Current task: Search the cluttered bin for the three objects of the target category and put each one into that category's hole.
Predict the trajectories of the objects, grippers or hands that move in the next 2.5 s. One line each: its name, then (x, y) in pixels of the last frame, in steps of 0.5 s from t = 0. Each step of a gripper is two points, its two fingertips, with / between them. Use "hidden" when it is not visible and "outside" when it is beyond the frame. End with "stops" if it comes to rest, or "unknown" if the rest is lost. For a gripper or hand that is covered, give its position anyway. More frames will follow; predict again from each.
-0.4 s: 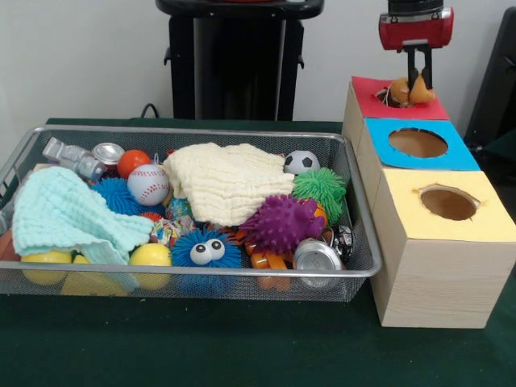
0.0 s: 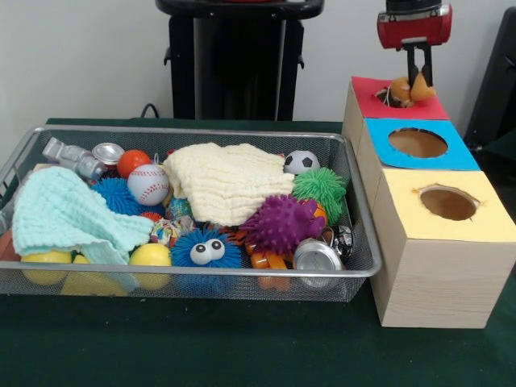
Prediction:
small orange monkey toy: (411, 90) (422, 82) (432, 76) (419, 79) (417, 91) (423, 93)
gripper: (417, 85)/(417, 85) (427, 74)/(427, 75) (436, 66)/(436, 66) (419, 69)/(419, 69) (423, 86)/(423, 86) (427, 88)/(427, 88)

